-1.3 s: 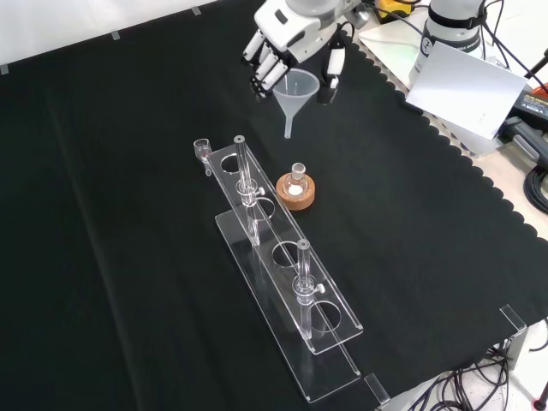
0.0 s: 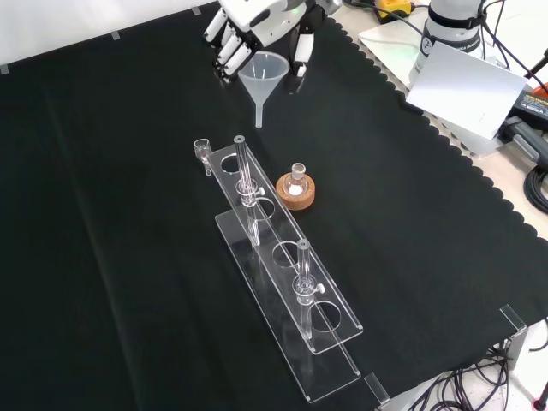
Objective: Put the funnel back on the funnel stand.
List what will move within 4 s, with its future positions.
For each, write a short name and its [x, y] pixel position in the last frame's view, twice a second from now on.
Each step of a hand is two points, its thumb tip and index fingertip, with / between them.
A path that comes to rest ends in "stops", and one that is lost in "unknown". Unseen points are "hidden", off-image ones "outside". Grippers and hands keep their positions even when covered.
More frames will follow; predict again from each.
translucent plastic funnel: [263, 79] [252, 96] [241, 114] [235, 117] [231, 126] [229, 139] [228, 153] stops
white five-fingered robot hand: [292, 89]/[225, 81] [283, 106]/[214, 102] [274, 122]/[203, 122] [267, 125]/[196, 125] [263, 133]/[194, 136] [263, 144]/[192, 148] [264, 154]/[189, 159] [273, 144]/[184, 148] [286, 105]/[192, 101]

